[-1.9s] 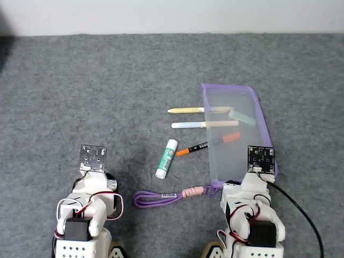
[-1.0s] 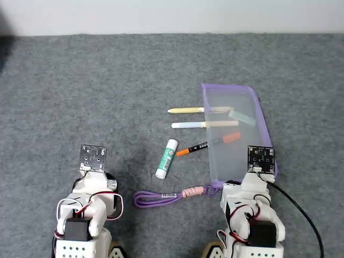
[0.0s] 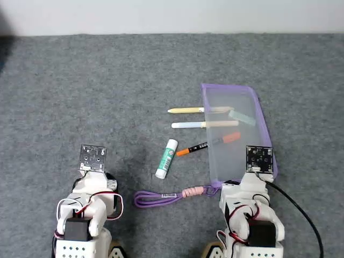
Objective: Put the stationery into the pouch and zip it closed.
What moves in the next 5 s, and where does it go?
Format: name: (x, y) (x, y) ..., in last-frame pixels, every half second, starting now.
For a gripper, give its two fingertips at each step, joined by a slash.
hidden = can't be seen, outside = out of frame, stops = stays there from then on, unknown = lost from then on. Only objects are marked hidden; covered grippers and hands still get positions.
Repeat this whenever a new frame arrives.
right gripper: (236, 186)/(244, 186) (225, 184)/(234, 184) (213, 183)/(224, 183) (201, 182)/(216, 182) (192, 184)/(209, 183) (182, 186)/(203, 183) (185, 193)/(206, 188) (188, 200)/(208, 193) (179, 192)/(201, 188) (185, 202)/(198, 198) (196, 191)/(206, 188)

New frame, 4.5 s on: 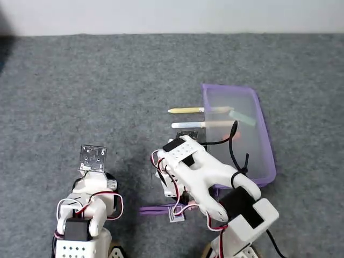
purple mesh zipper pouch: (239, 135) (239, 132) (239, 129) (239, 129) (239, 131) (240, 133) (236, 135) (235, 137) (234, 137) (230, 140) (227, 142)
left gripper: (99, 182)/(105, 182) (99, 182)/(105, 182) (99, 182)/(105, 182) (102, 178)/(109, 178) (106, 171)/(115, 171) (111, 164)/(121, 165) (129, 136)/(144, 141) (155, 142)/(174, 153) (174, 153)/(191, 163) (183, 162)/(197, 172) (186, 161)/(198, 173)
right gripper: (185, 202)/(198, 198) (196, 191)/(206, 188) (206, 181)/(214, 179) (210, 174)/(218, 172) (210, 170)/(220, 168) (210, 167)/(222, 164) (200, 171)/(211, 167) (202, 173)/(211, 169) (203, 177)/(212, 172) (199, 182)/(208, 177) (196, 183)/(205, 178)

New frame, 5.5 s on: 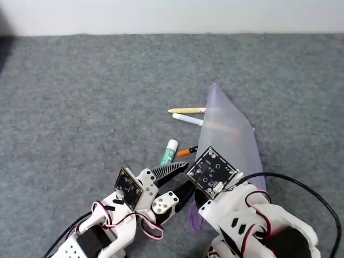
purple mesh zipper pouch: (227, 141) (233, 151) (218, 152) (198, 142) (174, 134) (157, 129) (167, 136) (164, 138) (139, 145) (125, 150) (121, 149)
left gripper: (189, 162)/(199, 176) (189, 162)/(192, 169) (168, 158)/(172, 161) (141, 149)/(146, 151) (120, 146)/(125, 147) (107, 144)/(115, 146) (123, 146)/(139, 156) (126, 145)/(133, 156) (100, 150)/(107, 159) (87, 156)/(94, 162) (84, 158)/(92, 162)
right gripper: (197, 189)/(206, 183) (192, 196)/(202, 190) (206, 186)/(216, 182) (216, 178)/(226, 174) (221, 165)/(230, 162) (226, 155)/(235, 152) (231, 155)/(240, 152) (228, 157)/(237, 154) (210, 150)/(220, 147) (190, 156)/(201, 151) (189, 157)/(208, 148)

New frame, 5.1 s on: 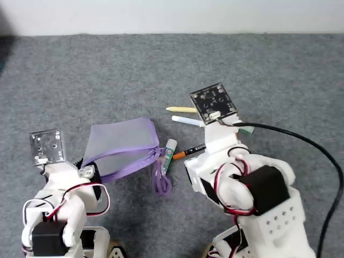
purple mesh zipper pouch: (121, 148) (113, 149) (106, 148) (102, 147) (101, 145) stops
green and white glue stick: (166, 159) (166, 159) (166, 160) (166, 152) (166, 139) (167, 127) (155, 126) (133, 138) (105, 136) (87, 133) (91, 139)
left gripper: (83, 158)/(92, 162) (73, 159)/(83, 161) (65, 160)/(76, 161) (62, 158)/(73, 159) (62, 153)/(72, 154) (62, 149)/(70, 150) (61, 144)/(69, 145) stops
right gripper: (189, 157)/(211, 147) (173, 148)/(194, 142) (161, 146)/(182, 143) (158, 140)/(178, 138) (160, 128)/(177, 126) (162, 116)/(176, 114) (146, 109)/(163, 104) (119, 118)/(141, 108) (91, 122)/(111, 109) (87, 119)/(105, 107) (127, 116)/(145, 108)

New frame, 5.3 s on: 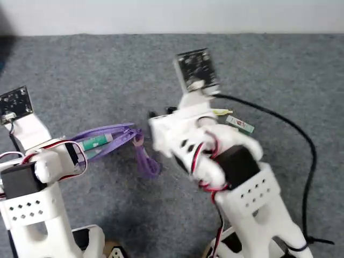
orange and black marker: hidden (206, 147) (206, 147) hidden hidden (198, 156) (150, 138) (117, 132) (106, 144) (97, 155) (97, 155)
right gripper: (151, 113)/(169, 109) (185, 146)/(198, 131) (188, 158)/(197, 140) (190, 154)/(195, 145) (193, 149)/(198, 143) (185, 142)/(192, 137) (136, 122)/(146, 115) (105, 114)/(119, 104) (103, 121)/(120, 106) (117, 122)/(137, 105) (168, 111)/(189, 100)

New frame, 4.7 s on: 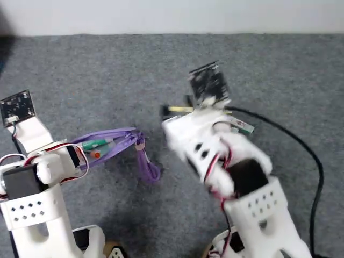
orange and black marker: (97, 155) (97, 155) (97, 155) (97, 155) (97, 155) (97, 155) hidden hidden (91, 151) (101, 145) (101, 144)
light blue and cream pen: (205, 124) hidden hidden hidden (192, 140) (146, 153) (94, 133) (87, 128) (92, 132) (99, 149) (98, 148)
right gripper: (164, 106)/(188, 97) (171, 114)/(190, 103) (178, 123)/(191, 108) (184, 126)/(191, 115) (180, 122)/(187, 117) (127, 128)/(140, 121) (73, 109)/(87, 100) (68, 109)/(81, 99) (81, 118)/(94, 106) (127, 130)/(143, 111) (175, 111)/(189, 104)

